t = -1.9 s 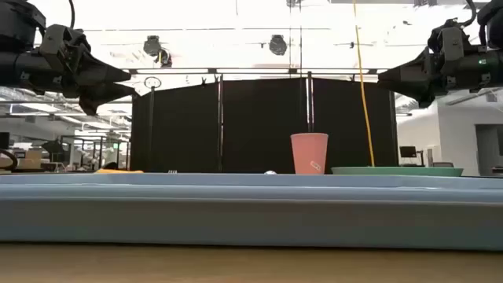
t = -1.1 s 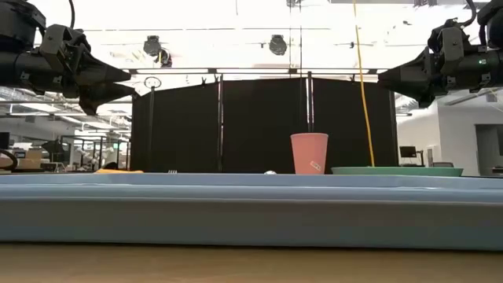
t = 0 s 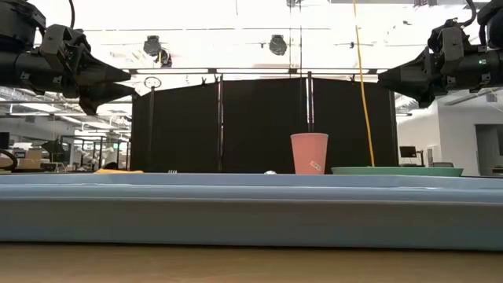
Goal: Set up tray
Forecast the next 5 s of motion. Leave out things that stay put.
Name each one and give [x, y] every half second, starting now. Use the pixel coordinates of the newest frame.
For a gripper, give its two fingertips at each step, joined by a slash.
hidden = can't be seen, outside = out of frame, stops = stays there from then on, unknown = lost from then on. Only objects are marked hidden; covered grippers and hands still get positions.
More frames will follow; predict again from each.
robot's left gripper: [134, 88]/[130, 75] [134, 88]/[130, 75] [134, 88]/[130, 75] [134, 88]/[130, 75] [134, 88]/[130, 75] [134, 87]/[130, 76] [135, 84]/[132, 75] [135, 86]/[133, 78] [134, 92]/[134, 85] stops
robot's right gripper: [380, 80]/[379, 86] [380, 80]/[379, 86] [380, 80]/[379, 86] [380, 80]/[379, 86] [380, 80]/[379, 86] [380, 80]/[379, 86] [380, 77]/[379, 83] [379, 63]/[379, 70] [348, 68]/[354, 71] [332, 101]/[337, 101] [321, 122]/[330, 124]

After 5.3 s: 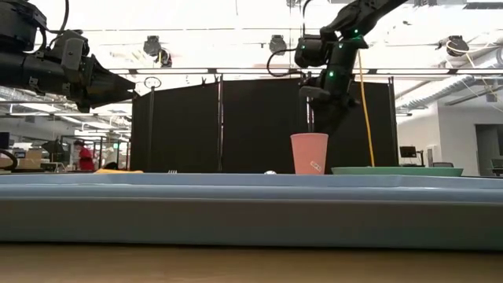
pink cup: [310, 156] [308, 156] [301, 146] [277, 0] [351, 83] [361, 117] [369, 143] [370, 147] [363, 149] stops
robot's right gripper: [319, 132]/[330, 133] [312, 144]/[321, 145] [308, 130]/[308, 130] outside [335, 53]/[335, 53] [362, 112]/[362, 112] [368, 131]/[368, 131] [370, 131]/[370, 131] [362, 128]/[362, 129] [368, 131]/[370, 133] [360, 101]/[362, 105]

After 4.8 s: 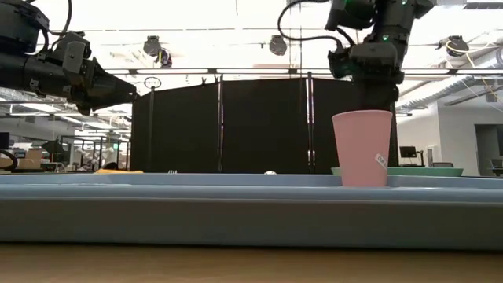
green plate: [397, 172] [397, 172] [397, 172] [397, 172] [397, 172] [397, 172] [396, 172] [373, 171] [354, 160] [331, 106] [335, 8]
robot's right gripper: [364, 121]/[366, 124] [351, 69]/[355, 71] [412, 115]/[419, 114] [438, 138]/[454, 134] [450, 155]/[465, 149] [450, 162]/[465, 157] [446, 176]/[462, 173] [421, 170]/[422, 170] [399, 157]/[399, 157] [360, 111]/[360, 111] [330, 36]/[330, 36]

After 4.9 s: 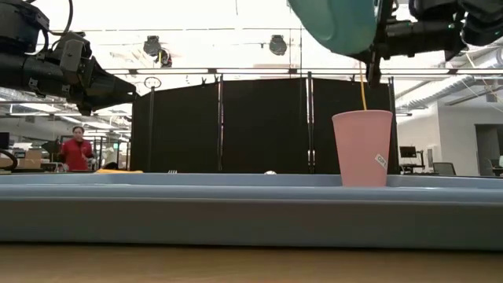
green plate: [334, 9] [338, 0] [305, 47] [324, 104] [352, 140] [363, 150] [367, 158] [365, 166] stops
robot's right gripper: [332, 44]/[332, 44] [320, 8]/[320, 8] [306, 71]/[306, 71] [329, 108]/[329, 108] [354, 120]/[354, 120] [368, 128]/[368, 129] [373, 131]/[374, 132] [382, 125]/[387, 129] outside outside outside

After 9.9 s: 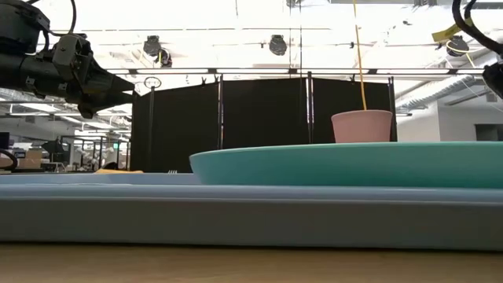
blue bowl: hidden hidden [410, 28] [403, 60] [390, 100] [373, 110] stops
robot's left gripper: [134, 99]/[133, 88] [134, 99]/[133, 88] [134, 99]/[133, 88] [134, 99]/[133, 88] [134, 99]/[133, 88] [134, 99]/[133, 88] [134, 99]/[133, 88] [135, 98]/[133, 88] [134, 99]/[133, 88] [135, 96]/[134, 84] [102, 121]/[113, 114]
robot's right gripper: outside outside [399, 33]/[399, 33] [364, 91]/[364, 91] [363, 139]/[363, 139] [357, 141]/[356, 143] [337, 81]/[337, 88] [357, 5]/[355, 12] [381, 49]/[380, 53] [370, 69]/[368, 73] [366, 82]/[365, 85]

